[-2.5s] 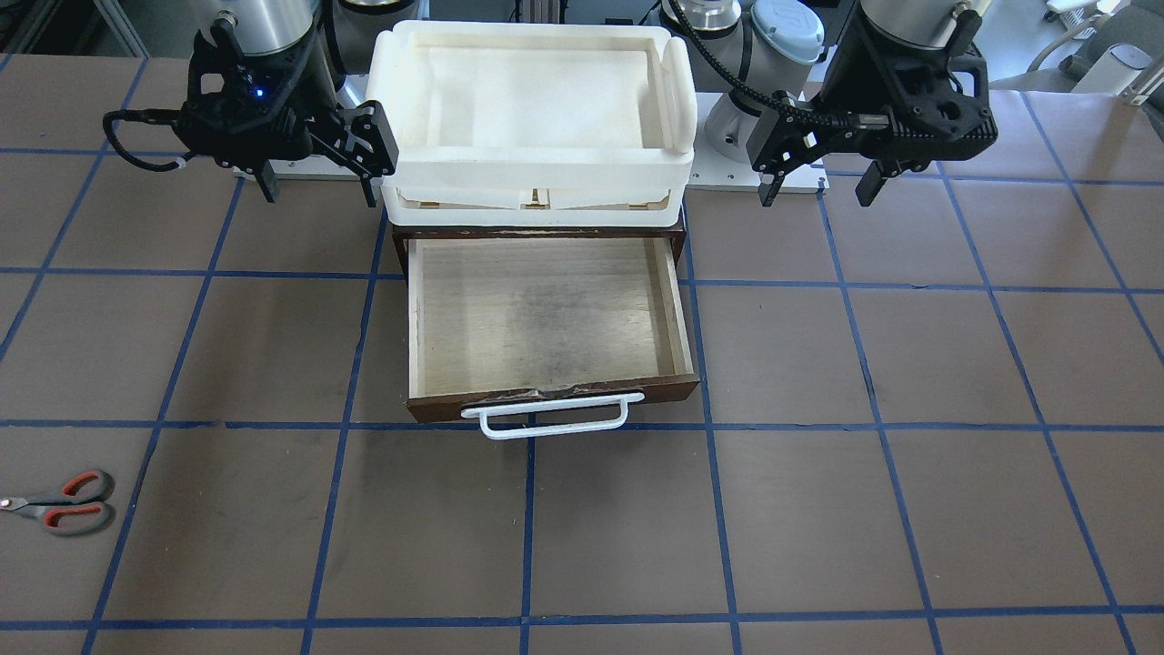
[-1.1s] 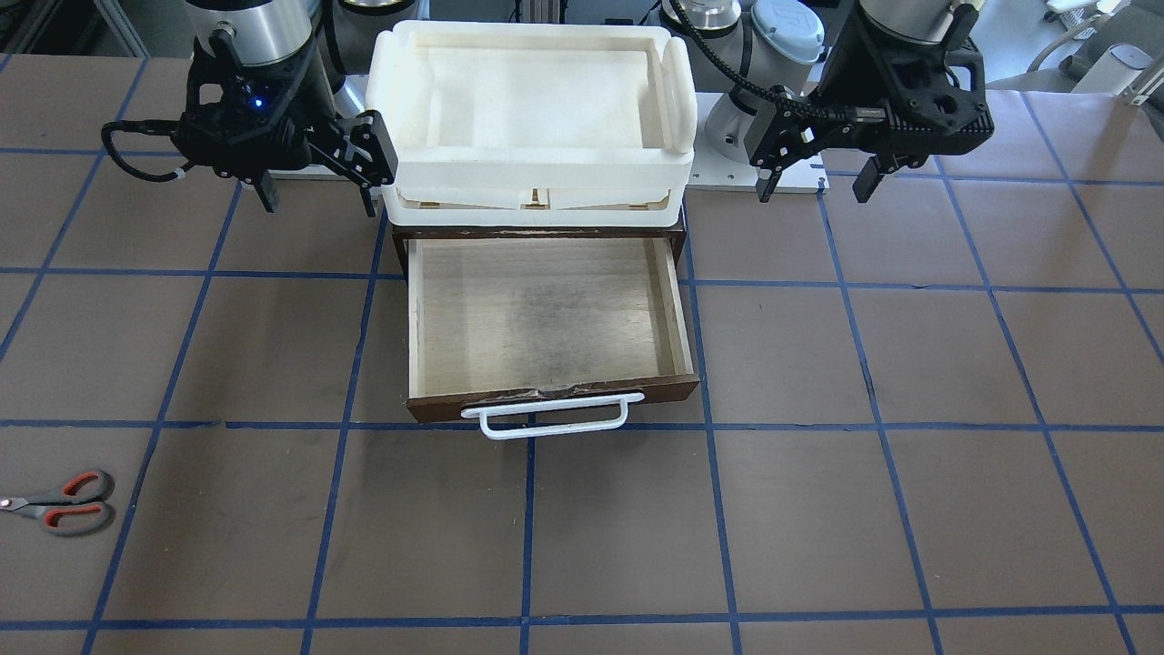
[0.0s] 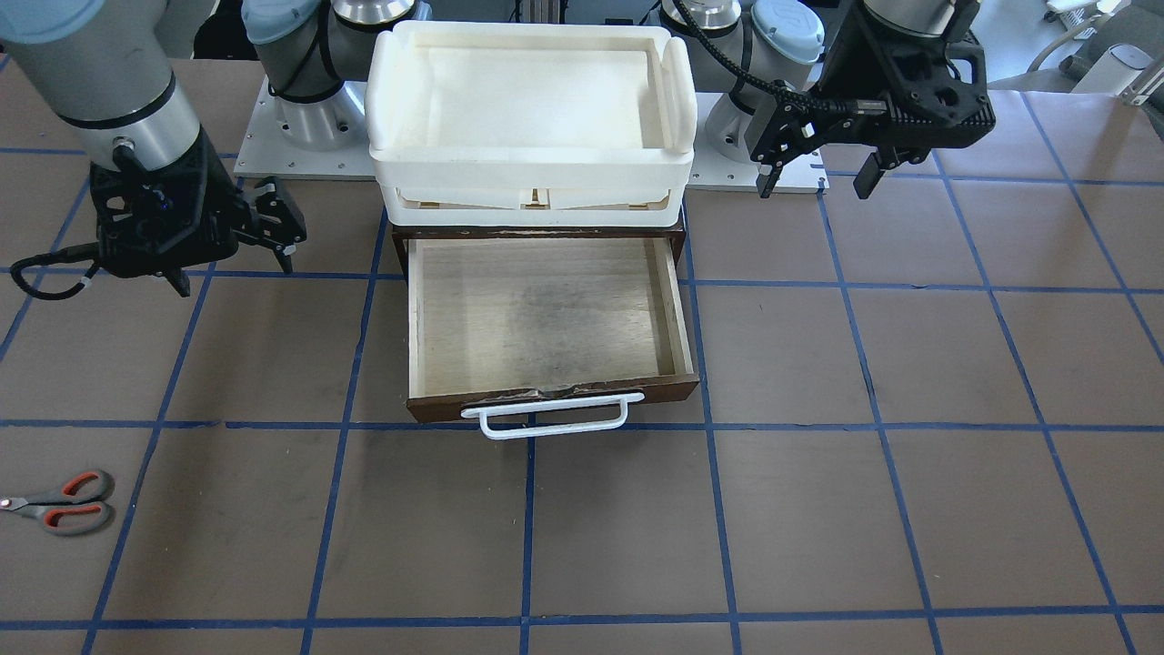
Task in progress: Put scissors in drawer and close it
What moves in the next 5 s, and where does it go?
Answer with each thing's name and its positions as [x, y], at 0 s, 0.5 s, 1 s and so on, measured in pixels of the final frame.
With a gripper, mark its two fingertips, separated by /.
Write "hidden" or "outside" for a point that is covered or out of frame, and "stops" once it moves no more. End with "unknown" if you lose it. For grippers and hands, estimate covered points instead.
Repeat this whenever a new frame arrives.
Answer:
scissors with orange-grey handles: [36, 504] [36, 504] [36, 504] [36, 504] [36, 504] [36, 504] [36, 504] [28, 505] [19, 505] [57, 485] [214, 427]
left gripper: [186, 297]/[289, 271] [117, 373]/[206, 324] [49, 449]/[123, 377] [21, 481]/[79, 411] [2, 502]/[44, 441] [4, 520]/[44, 455] [9, 538]/[49, 467] [5, 530]/[33, 478] [2, 521]/[16, 489] [34, 497]/[47, 475] [179, 443]/[192, 422]

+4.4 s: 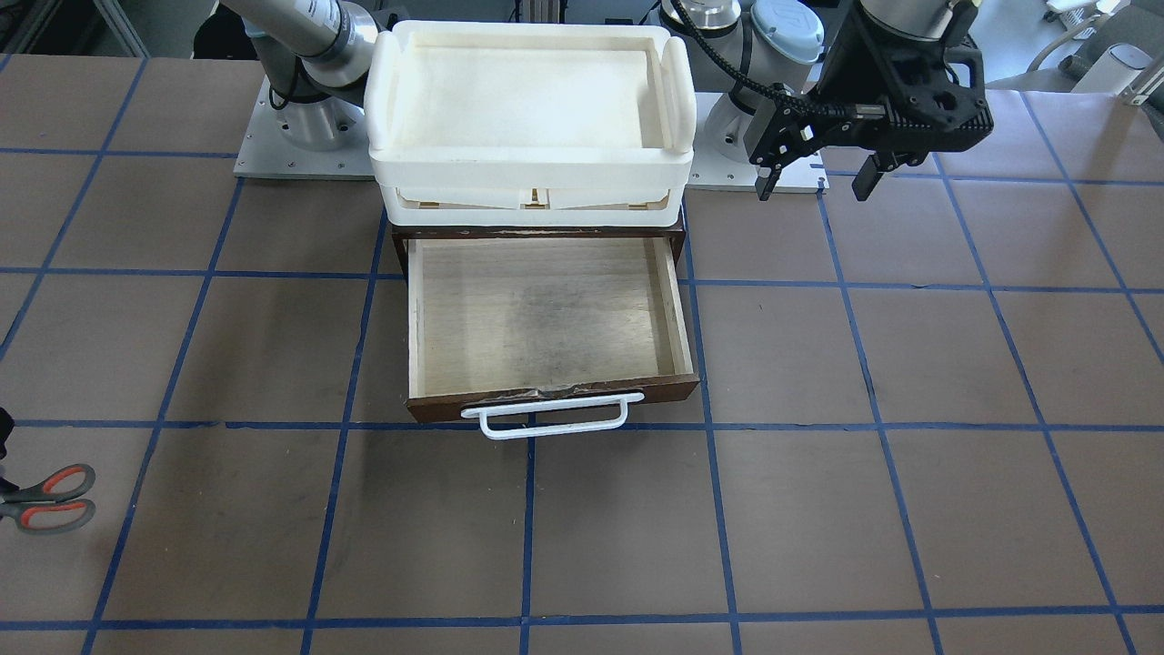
scissors with orange-grey handles: [20, 499] [177, 441] [329, 386] [421, 361] [512, 337] [547, 330] stops
left gripper: [0, 509]/[13, 488] [145, 455]/[158, 434] [287, 404]/[299, 384] [393, 384]/[402, 363] [499, 364]/[504, 343] [530, 360]/[549, 333] [513, 366]/[558, 330] [482, 367]/[552, 324] [370, 339]/[462, 300] [221, 310]/[331, 300] [174, 283]/[286, 279]
right gripper: [764, 200]/[860, 200] [764, 201]/[860, 201] [764, 202]/[860, 202] [765, 196]/[863, 196] [767, 191]/[865, 191] [768, 192]/[867, 192] [770, 196]/[868, 196] [771, 199]/[869, 199] [766, 198]/[865, 196] [729, 296]/[827, 291] [647, 405]/[752, 398]

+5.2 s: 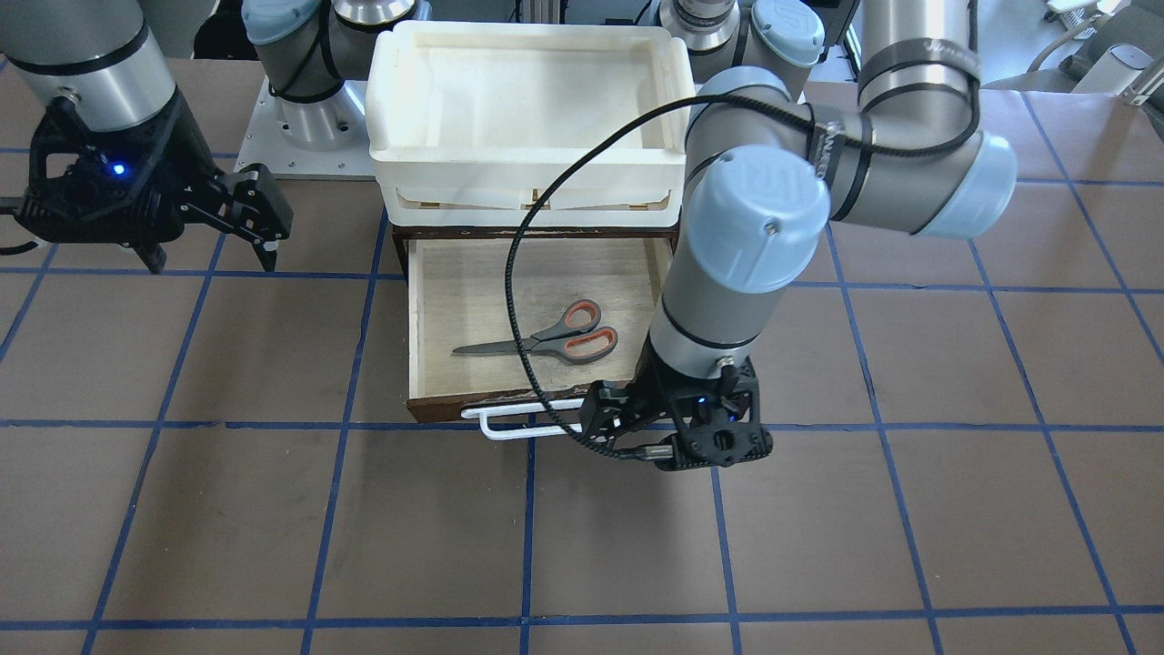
left gripper: [156, 271]/[269, 269] [165, 246]/[276, 244] stops
right gripper: [613, 449]/[720, 442] [543, 481]/[647, 474] [529, 483]/[632, 477] [521, 483]/[622, 477] [514, 480]/[615, 474] [511, 466]/[614, 459] [507, 452]/[613, 444] [507, 445]/[613, 438] [510, 451]/[617, 443] stops

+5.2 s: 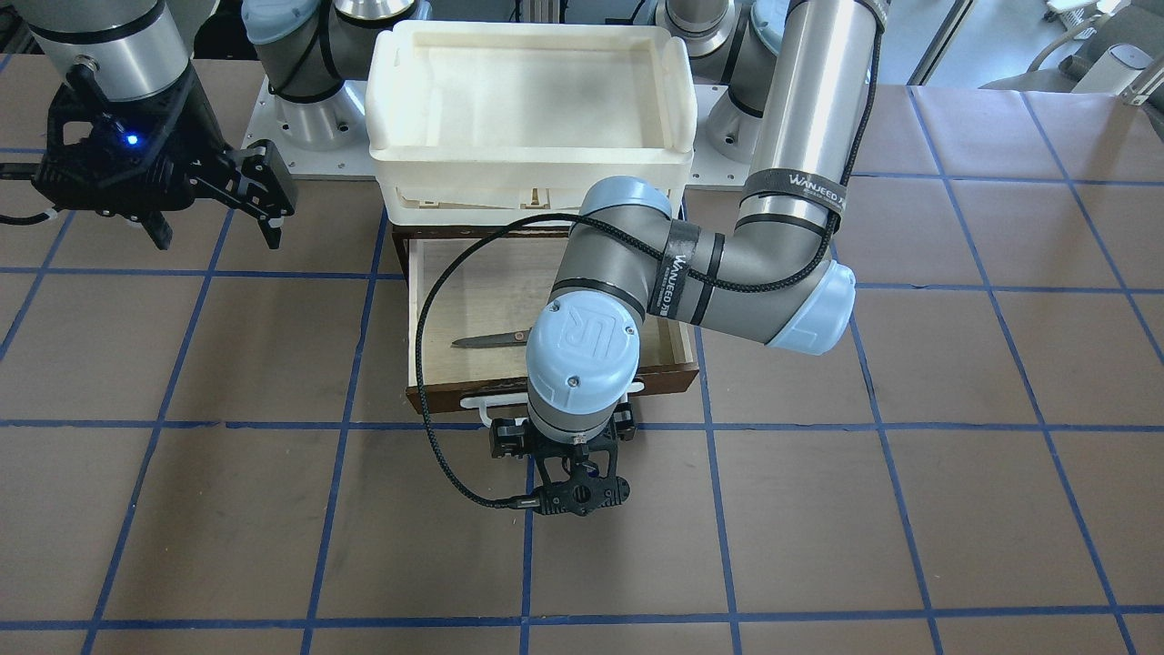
scissors with orange-grey handles: [546, 331] [546, 328] [546, 323] [546, 319] [546, 315] [546, 316] [546, 317] [541, 300] stops
wooden drawer with white handle: [547, 318] [547, 315] [548, 311] [549, 306] [549, 302] [548, 303] [547, 304] [543, 288] stops
left gripper: [164, 249]/[275, 247] [164, 249]/[275, 247] [166, 250]/[277, 249] [169, 252]/[280, 250] [172, 255]/[282, 252] [175, 264]/[285, 261] [178, 274]/[287, 269] stops
right gripper: [509, 448]/[617, 440] [508, 438]/[615, 430] [508, 431]/[615, 424] [509, 425]/[616, 418] [509, 420]/[616, 413] [504, 419]/[615, 412] [500, 419]/[613, 411] [490, 394]/[598, 389] [490, 385]/[597, 379] [491, 377]/[598, 372] [492, 370]/[599, 365]

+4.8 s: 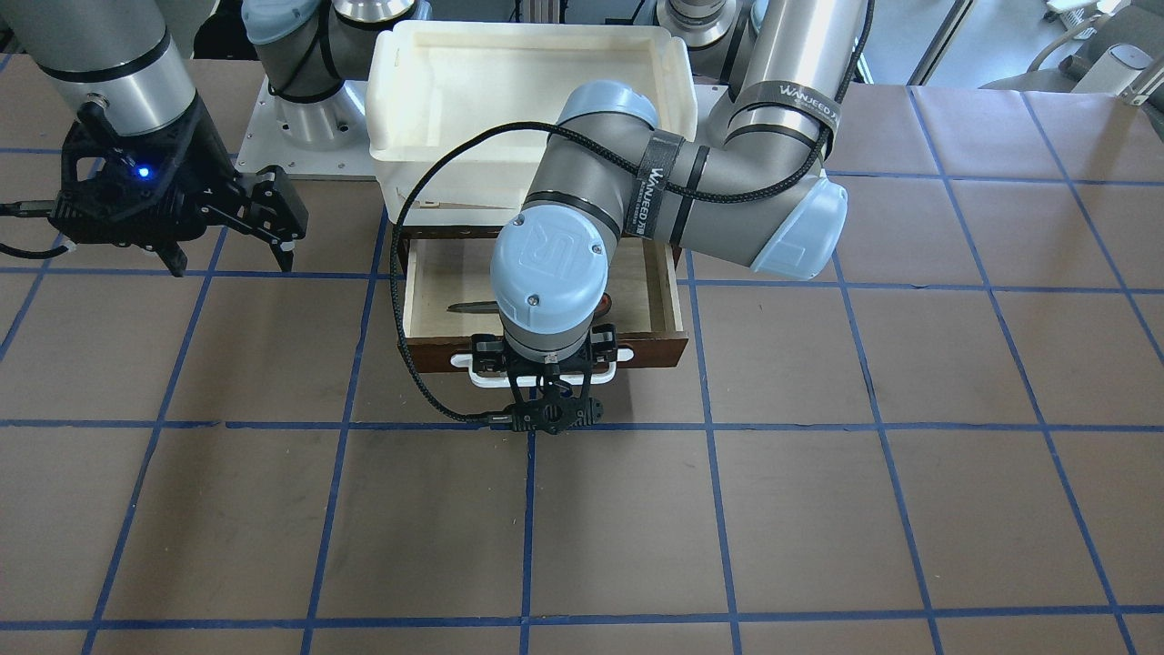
scissors with orange-grey handles: [540, 297] [541, 291] [541, 286] [542, 280] [542, 273] [542, 265] hidden hidden hidden hidden hidden
wooden drawer with white handle: [542, 284] [543, 279] [543, 273] [544, 268] [544, 261] [544, 254] [543, 247] [542, 239] [541, 231] [539, 224] [538, 219]
right gripper: [491, 373]/[598, 368] [493, 366]/[600, 361] [495, 360]/[602, 354] [497, 353]/[604, 348] [499, 346]/[606, 341] [502, 340]/[607, 334] [502, 332]/[607, 327] [502, 325]/[607, 319] [502, 316]/[607, 310] [502, 308]/[607, 302] [502, 302]/[608, 296]

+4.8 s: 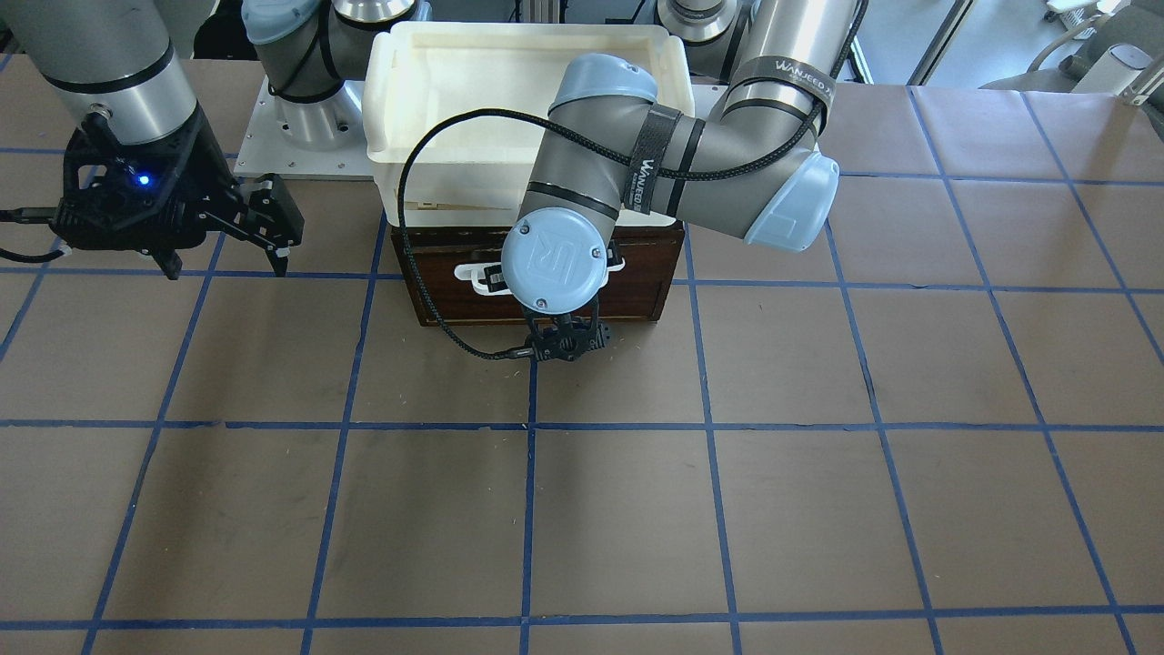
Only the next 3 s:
right gripper: [502, 304]/[607, 298] [503, 299]/[608, 293] [503, 293]/[609, 288] [563, 296]/[668, 289] [674, 306]/[778, 295] [775, 312]/[879, 298] [757, 274]/[862, 269]

